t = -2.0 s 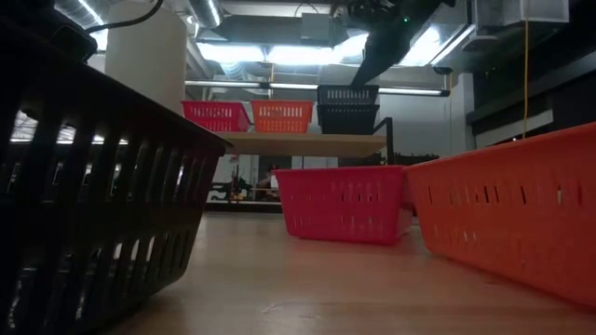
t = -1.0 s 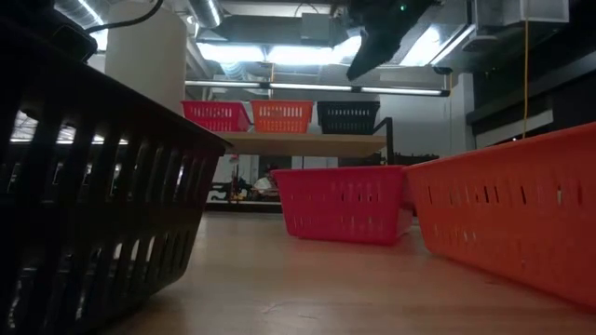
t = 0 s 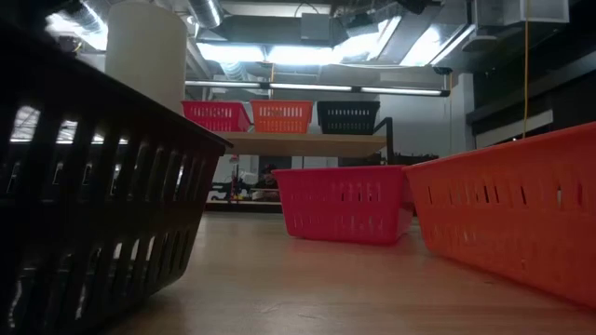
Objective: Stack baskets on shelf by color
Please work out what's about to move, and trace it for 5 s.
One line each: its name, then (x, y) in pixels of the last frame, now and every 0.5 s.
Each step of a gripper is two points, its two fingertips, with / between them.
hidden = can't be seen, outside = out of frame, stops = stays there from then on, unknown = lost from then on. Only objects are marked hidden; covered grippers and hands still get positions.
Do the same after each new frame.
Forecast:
orange plastic basket: hidden hidden (61, 196) (160, 197) (165, 198) (195, 200) (239, 202) (239, 202) (239, 198) (239, 178) (263, 60)
pink plastic basket: (345, 204) (345, 204) (345, 204) (345, 204) (345, 204) (349, 204) (369, 205) (369, 205) (370, 205) (375, 205) (376, 205)
left gripper: outside outside (79, 181)/(51, 181) (228, 133)/(216, 132) (126, 130)/(103, 130) (126, 177)/(107, 177) (109, 135)/(88, 135) (40, 116)/(21, 116) (33, 116)/(14, 116) stops
right gripper: outside outside outside outside outside outside outside (255, 104)/(250, 91) (239, 161)/(236, 152) (230, 161)/(232, 154) (260, 55)/(265, 50)

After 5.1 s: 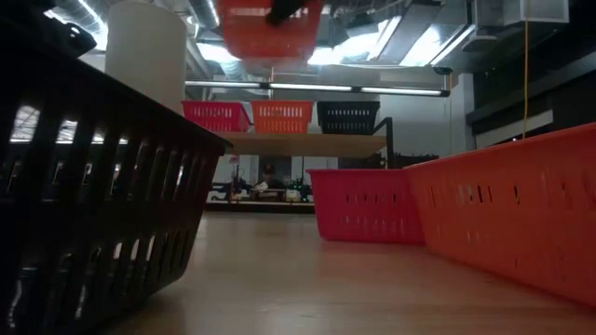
orange plastic basket: (271, 26) (286, 61) (287, 80) (285, 96) (282, 103) (280, 108) (278, 113) stops
right gripper: (270, 23)/(275, 19) (288, 58)/(292, 54) (289, 77)/(292, 72) (285, 92)/(288, 87) (302, 77)/(304, 71) (325, 54)/(324, 47) (347, 32)/(344, 23) outside (594, 167)/(591, 158) outside outside

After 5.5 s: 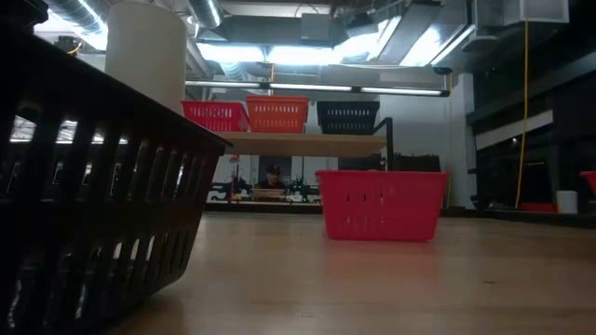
orange plastic basket: hidden (271, 26) (286, 69) (287, 82) (284, 93) (283, 107) stops
pink plastic basket: (381, 205) (381, 205) (381, 205) (381, 205) (381, 205) (381, 205) (381, 205) (381, 205) (381, 205) (330, 203) (263, 201)
pink plastic basket: (594, 208) (594, 208) (594, 208) (594, 208) (594, 208) (594, 208) (594, 208) (594, 208) (594, 209) (438, 207) (228, 203)
right gripper: outside outside (286, 73)/(290, 68) (288, 83)/(292, 79) (290, 89)/(293, 85) (305, 75)/(301, 66) (351, 58)/(347, 48) (521, 93)/(505, 80) (584, 164)/(574, 150) (432, 167)/(425, 152) (251, 136)/(242, 122)

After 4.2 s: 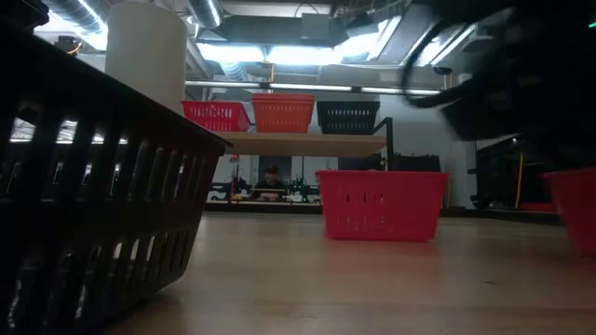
pink plastic basket: (381, 205) (296, 202) (263, 201) (261, 201) (237, 201) (237, 201) (237, 201) (237, 201) (245, 201) (250, 201) (251, 201)
pink plastic basket: (594, 209) (333, 205) (228, 203) (226, 203) (130, 199) (130, 199) (130, 199) (130, 199) (142, 197) (183, 88) (212, 21)
left gripper: outside outside outside outside outside (138, 58)/(121, 78) (182, 134)/(152, 137) (176, 175)/(155, 175) (160, 184)/(150, 184) outside outside
right gripper: (594, 195)/(591, 181) (322, 148)/(313, 133) (329, 149)/(322, 138) (318, 194)/(315, 184) (264, 88)/(156, 14) (372, 166)/(366, 152) outside outside outside outside outside

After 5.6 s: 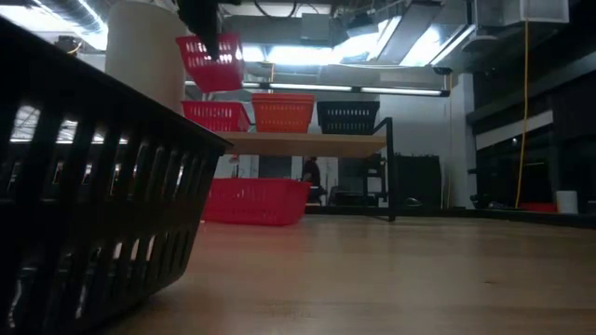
pink plastic basket: (251, 201) (251, 201) (251, 201) (251, 201) (251, 201) (251, 201) (253, 200) (232, 201) (226, 201) (226, 201) (228, 187)
pink plastic basket: (211, 62) (214, 90) (213, 93) (214, 111) stops
left gripper: (213, 56)/(216, 61) (216, 91)/(218, 97) (215, 92)/(216, 98) (220, 85)/(218, 93) (228, 64)/(225, 71) (251, 142)/(246, 150) (257, 185)/(248, 188) (226, 176)/(204, 186) (213, 181)/(193, 190) (203, 189)/(195, 195) (210, 186)/(205, 192)

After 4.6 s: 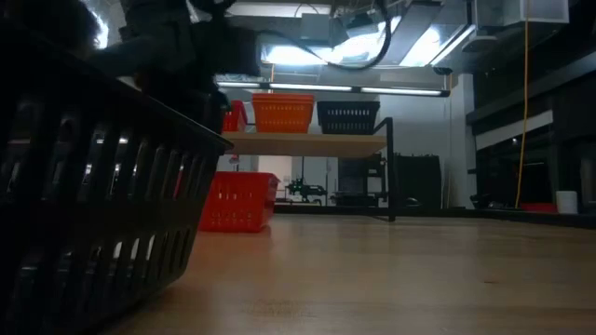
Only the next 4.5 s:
pink plastic basket: (226, 201) (229, 183) (213, 55) (217, 21) (215, 75) (215, 90) (214, 104) (214, 113) stops
left gripper: (201, 191)/(196, 195) (212, 185)/(208, 191) (203, 53)/(203, 61) (207, 20)/(209, 27) (207, 68)/(208, 73) (209, 75)/(208, 81) (210, 82)/(208, 89) (206, 81)/(203, 89) (193, 69)/(190, 76) (153, 30)/(148, 38)

